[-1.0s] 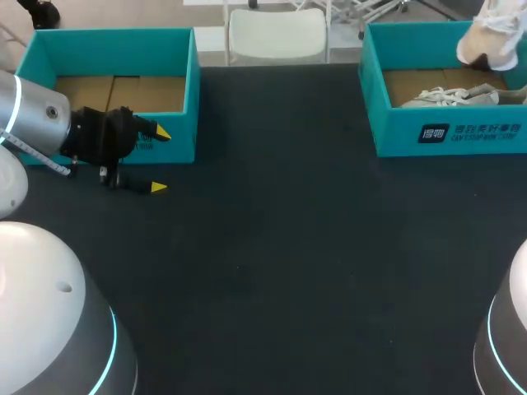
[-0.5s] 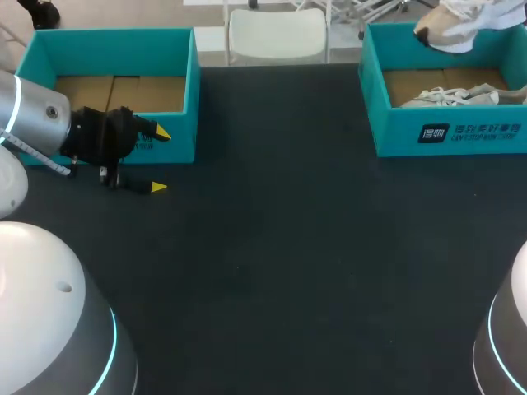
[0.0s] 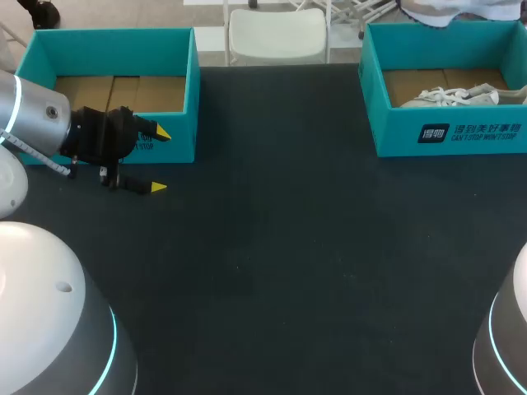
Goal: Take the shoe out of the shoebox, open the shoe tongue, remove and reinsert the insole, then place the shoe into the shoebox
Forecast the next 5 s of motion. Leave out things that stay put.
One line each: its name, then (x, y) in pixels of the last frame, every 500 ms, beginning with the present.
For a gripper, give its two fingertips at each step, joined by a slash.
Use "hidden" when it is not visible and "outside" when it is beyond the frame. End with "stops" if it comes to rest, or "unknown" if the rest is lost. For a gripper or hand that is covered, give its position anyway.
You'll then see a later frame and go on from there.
white and beige sneaker: (463, 3) (461, 14) (460, 25) (456, 39) (451, 54) (447, 65) stops
robot's left gripper: (167, 146)/(164, 188) (167, 146)/(164, 188) (167, 146)/(164, 188) (167, 146)/(164, 188) (167, 146)/(164, 188) (167, 146)/(164, 188) (167, 146)/(164, 188) (167, 146)/(164, 188) (167, 146)/(164, 188) (167, 146)/(164, 188) (152, 115)/(161, 154)
robot's right gripper: outside outside (525, 27)/outside (512, 52)/(519, 52) (506, 63)/(512, 64) (503, 73)/(509, 73) (495, 77)/(509, 77) (485, 63)/(522, 66) (489, 45)/outside (487, 43)/outside (484, 52)/(525, 61)

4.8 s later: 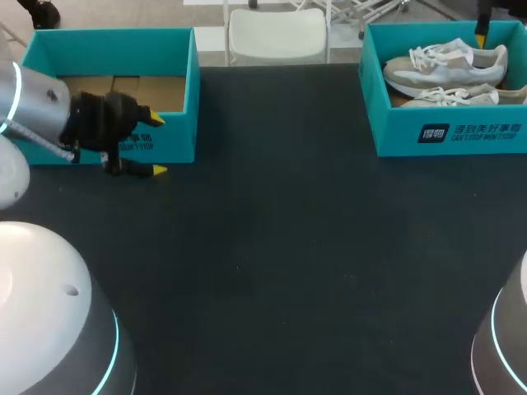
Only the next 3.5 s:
robot's left gripper: (161, 131)/(164, 172) (145, 115)/(164, 148) (137, 111)/(171, 131) (124, 107)/(167, 110) (101, 106)/(146, 102) (84, 102)/(129, 101) (87, 118)/(133, 117) (91, 118)/(137, 115)
robot's right gripper: (484, 51)/(525, 59) (484, 52)/(525, 61) (479, 63)/(523, 71) (485, 77)/outside (485, 99)/outside (497, 121)/outside (507, 114)/outside (504, 117)/outside

